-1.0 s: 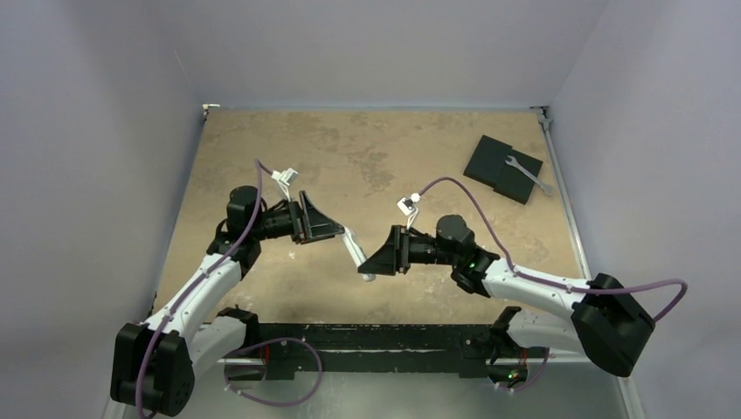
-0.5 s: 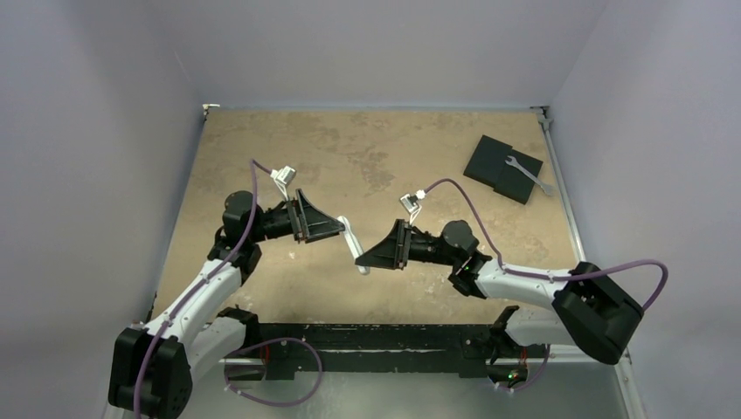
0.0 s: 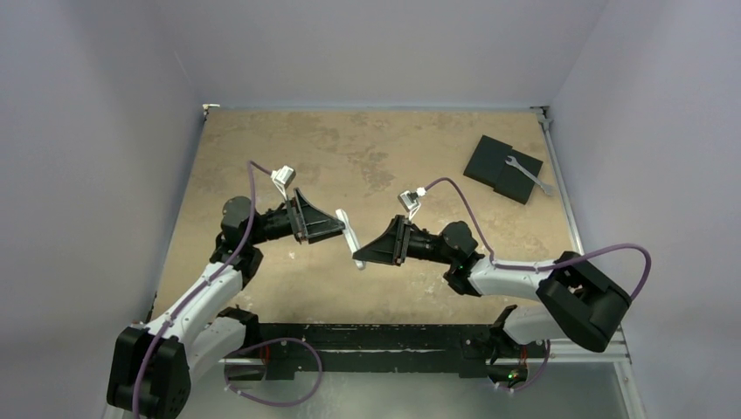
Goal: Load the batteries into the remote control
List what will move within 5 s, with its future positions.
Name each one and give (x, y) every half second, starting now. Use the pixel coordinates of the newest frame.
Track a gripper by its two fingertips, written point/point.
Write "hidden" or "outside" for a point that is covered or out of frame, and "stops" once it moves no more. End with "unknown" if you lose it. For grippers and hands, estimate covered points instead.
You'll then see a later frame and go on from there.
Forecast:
white remote control: (351, 238) (350, 238) (349, 238) (348, 239) (350, 240) (355, 242) (360, 248) (361, 266) stops
robot's left gripper: (342, 229)/(344, 224) (345, 226)/(344, 221) (346, 226)/(345, 222) (346, 226)/(345, 222) (346, 228)/(346, 224) (347, 229)/(351, 225) (355, 236)/(364, 232) (355, 254)/(370, 253) (357, 254)/(373, 255) (355, 254)/(372, 254) (351, 249)/(374, 249)
robot's right gripper: (354, 253)/(353, 254) (353, 254)/(352, 254) (352, 254)/(350, 254) (351, 254)/(349, 254) (352, 256)/(351, 255) (360, 252)/(370, 246) (380, 245)/(403, 238) (395, 242)/(424, 237) (400, 244)/(430, 239) stops

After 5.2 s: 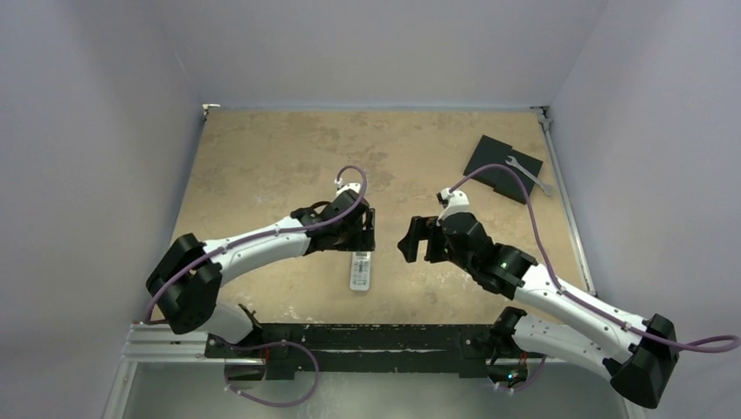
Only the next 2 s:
robot's left gripper: (349, 244)/(374, 245) (342, 217)/(370, 220) (304, 190)/(341, 192) (280, 191)/(316, 189) (274, 198)/(310, 199)
robot's right gripper: (400, 243)/(430, 239) (403, 228)/(435, 221) (418, 200)/(454, 194) (437, 194)/(471, 192) (446, 198)/(479, 193)

